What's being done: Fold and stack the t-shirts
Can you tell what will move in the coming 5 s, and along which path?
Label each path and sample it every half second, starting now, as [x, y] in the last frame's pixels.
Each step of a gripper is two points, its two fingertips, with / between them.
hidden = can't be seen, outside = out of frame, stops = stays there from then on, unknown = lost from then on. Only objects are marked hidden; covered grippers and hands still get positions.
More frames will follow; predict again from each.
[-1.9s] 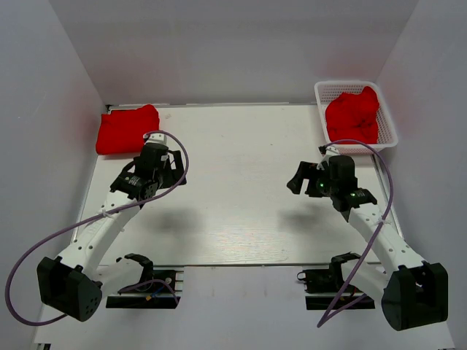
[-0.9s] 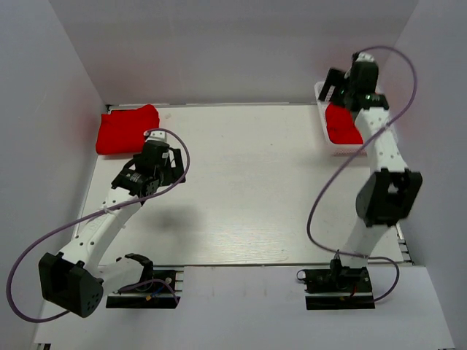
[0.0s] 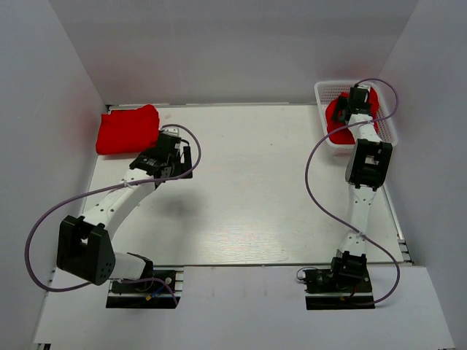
red t-shirt: [352, 118] [351, 104] [338, 85] [279, 122] [250, 175] [251, 187] [251, 187] [251, 187] [252, 186] [253, 184] [241, 144]
robot's left gripper: [161, 173]/[186, 172] [159, 168]/[185, 166] [155, 167]/[181, 164] [146, 172]/[174, 169] [146, 177]/[173, 174] [151, 179]/[178, 175] [166, 172]/[191, 169] [191, 178]/[212, 177] [212, 177]/[218, 177] [219, 176]/[219, 176] [199, 115]/[199, 115]
robot's right gripper: [338, 117]/[356, 121] [351, 108]/[351, 108] [363, 50]/[363, 50] [270, 88]/[270, 88] [244, 184]/[258, 177] [256, 151]/[274, 141] [282, 160]/[306, 158] [288, 175]/[310, 178] [280, 181]/[299, 185] [283, 186]/[283, 186] [304, 125]/[304, 125]

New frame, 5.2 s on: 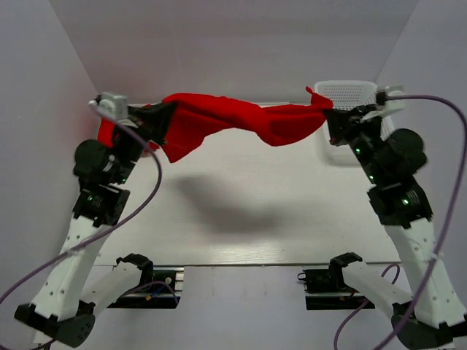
red t-shirt: [233, 122] [218, 142] [233, 156] [229, 166] stops
robot's left gripper: [173, 102]/[173, 102] [153, 102]/[153, 102] [183, 123]/[183, 123] [209, 143]/[210, 143] [186, 138]/[208, 135] [151, 154]/[176, 144] [150, 173]/[172, 163] [158, 184]/[171, 176] [168, 175]/[168, 175] stops
robot's right gripper: [327, 108]/[327, 108] [340, 107]/[340, 107] [310, 135]/[310, 135] [295, 158]/[296, 158] [286, 140]/[307, 142] [297, 153]/[319, 156] [297, 161]/[319, 165] [297, 167]/[317, 173] [298, 162]/[318, 168] [298, 159]/[315, 167] [303, 163]/[303, 163]

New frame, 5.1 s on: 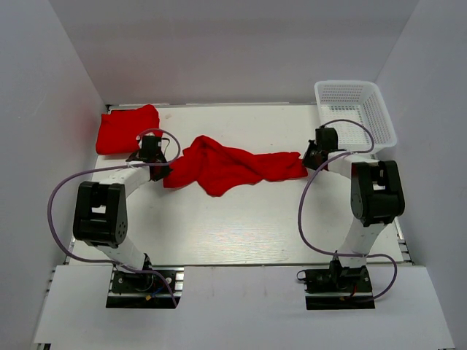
red t-shirt: [228, 166] [228, 139] [223, 117] [223, 146] [234, 172] [234, 184] [234, 183] [234, 184] [234, 184] [235, 184] [246, 185]
robot's left gripper: [166, 173]/[166, 173] [132, 110]/[132, 110] [51, 95]/[51, 95] [6, 112]/[6, 112] [102, 103]/[102, 103] [160, 148]/[160, 148] [163, 143]/[164, 143] [149, 144]/[171, 136] [175, 139]/[195, 136] [189, 161]/[208, 158] [205, 188]/[224, 187]
robot's right gripper: [304, 163]/[304, 163] [337, 103]/[337, 103] [420, 73]/[420, 73] outside [412, 89]/[412, 89] [332, 113]/[332, 113] [317, 100]/[317, 100] [295, 95]/[317, 91] [260, 158]/[279, 154] [257, 187]/[276, 186] [273, 166]/[292, 171]

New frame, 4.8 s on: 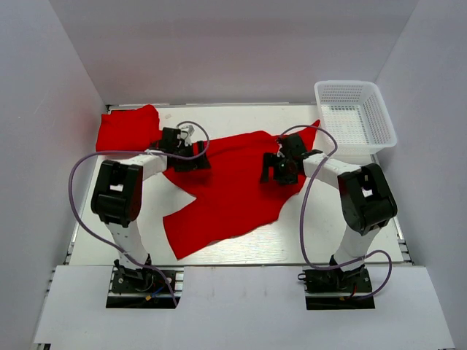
red t-shirt: [235, 184] [261, 186] [263, 187] [263, 187] [263, 187] [263, 187] [264, 184] [257, 163] [246, 131] [262, 129] [258, 163]
robot's left gripper: [192, 170]/[211, 168] [222, 203]/[240, 203] [188, 183]/[212, 180] [164, 220]/[182, 211] [181, 218]/[181, 218] [181, 215]/[181, 215] [180, 213]/[180, 213] [181, 165]/[181, 165] [156, 110]/[156, 110] [132, 88]/[132, 88] [128, 85]/[128, 85]
robot's right gripper: [261, 181]/[281, 183] [284, 149]/[304, 154] [280, 156]/[301, 154] [264, 224]/[283, 215] [262, 253]/[281, 240] [253, 262]/[267, 242] [259, 245]/[259, 245] [280, 181]/[280, 181] [334, 90]/[334, 90] [420, 30]/[420, 30] [446, 40]/[446, 40]

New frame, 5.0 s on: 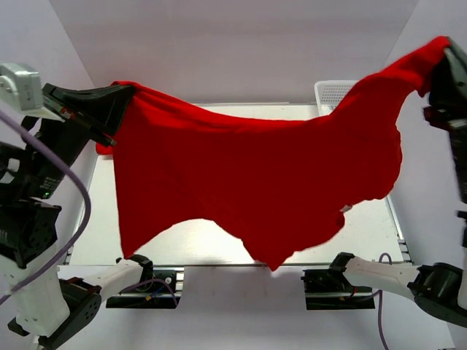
red t-shirt: [257, 168] [245, 193] [247, 173] [243, 169] stops
robot's left gripper: [132, 85]/[132, 85] [184, 130]/[184, 130] [191, 129]/[191, 129] [186, 113]/[204, 109] [172, 112]/[193, 109] [164, 174]/[185, 168] [167, 185]/[187, 178] [169, 181]/[189, 174] [168, 192]/[189, 184] [148, 211]/[169, 198] [156, 204]/[160, 200]
robot's right gripper: [434, 36]/[434, 36] [297, 71]/[297, 71] [289, 91]/[289, 91] [277, 95]/[296, 87] [267, 101]/[288, 92] [275, 199]/[295, 198] [271, 208]/[289, 208] [287, 195]/[308, 198] [298, 191]/[320, 192] [298, 195]/[320, 197] [296, 205]/[317, 207]

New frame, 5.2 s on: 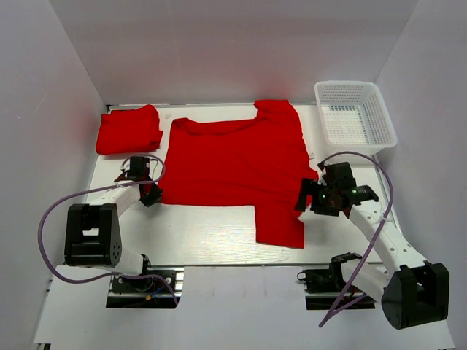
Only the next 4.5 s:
red t-shirt: [244, 168] [244, 168] [244, 169] [246, 171] [245, 179] [244, 171] [245, 161] [244, 158] stops
robot's left gripper: [159, 200]/[159, 200] [162, 200]/[162, 200] [163, 202]/[163, 202] [164, 212]/[164, 212] [162, 218]/[162, 218] [166, 196]/[166, 196] [166, 179]/[166, 179] [163, 171]/[163, 171] [162, 169]/[162, 169] [153, 176]/[171, 162]
robot's right gripper: [295, 208]/[317, 211] [288, 236]/[310, 239] [289, 240]/[302, 243] [295, 245]/[295, 245] [292, 246]/[292, 246] [287, 200]/[287, 200] [290, 165]/[290, 165] [293, 152]/[293, 152] [293, 146]/[293, 146] [277, 138]/[295, 139]

